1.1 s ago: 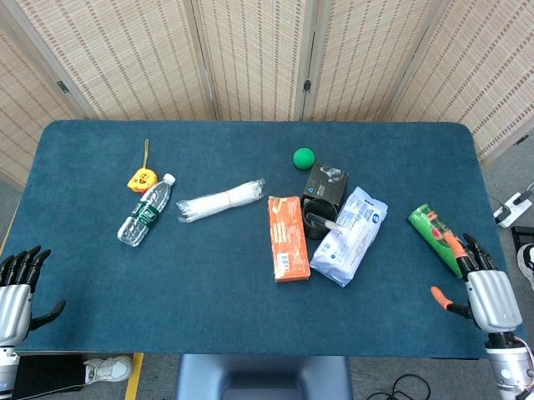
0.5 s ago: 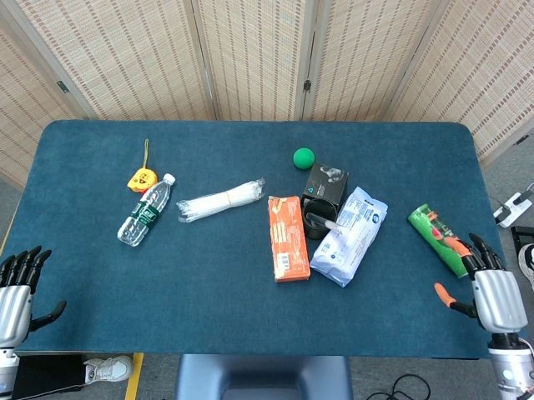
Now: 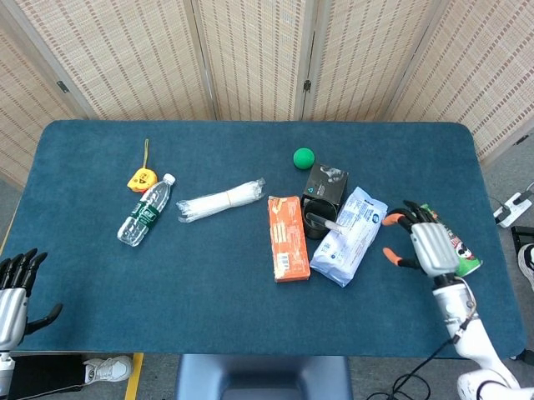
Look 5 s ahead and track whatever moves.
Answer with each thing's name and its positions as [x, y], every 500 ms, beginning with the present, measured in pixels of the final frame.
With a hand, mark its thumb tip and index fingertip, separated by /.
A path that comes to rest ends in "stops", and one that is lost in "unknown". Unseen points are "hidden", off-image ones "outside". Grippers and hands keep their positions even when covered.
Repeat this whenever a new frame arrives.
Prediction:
clear test tube with white cap: [327, 223] [327, 223] [327, 223] [327, 223] [331, 219] [337, 208] [349, 204] [353, 204] [358, 204] stops
right robot hand: [385, 250]/[385, 223] [343, 236]/[340, 216] [331, 232]/[330, 219] [330, 230]/[330, 218] [332, 226]/[332, 214] [339, 214]/[339, 202] [349, 209]/[349, 198] [354, 209]/[353, 199] [359, 210]/[359, 198] stops

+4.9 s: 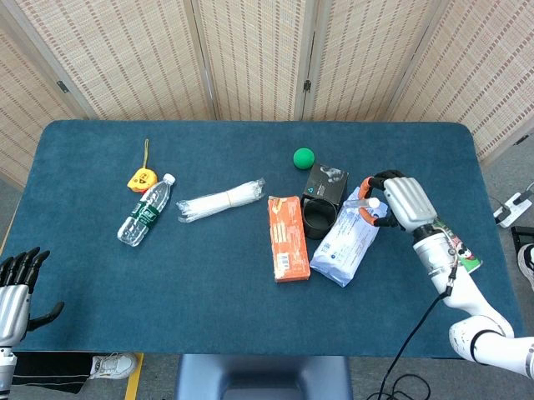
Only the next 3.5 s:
clear test tube with white cap: [362, 203] [354, 199] [358, 199] [349, 202] [337, 206] [329, 213] [334, 217] [335, 217]
right robot hand: [360, 209]/[360, 198] [358, 204]/[358, 193] [358, 205]/[360, 194] [351, 207]/[351, 196] [338, 210]/[337, 199] [329, 217]/[329, 201] [337, 229]/[336, 181] [389, 227]/[389, 187]

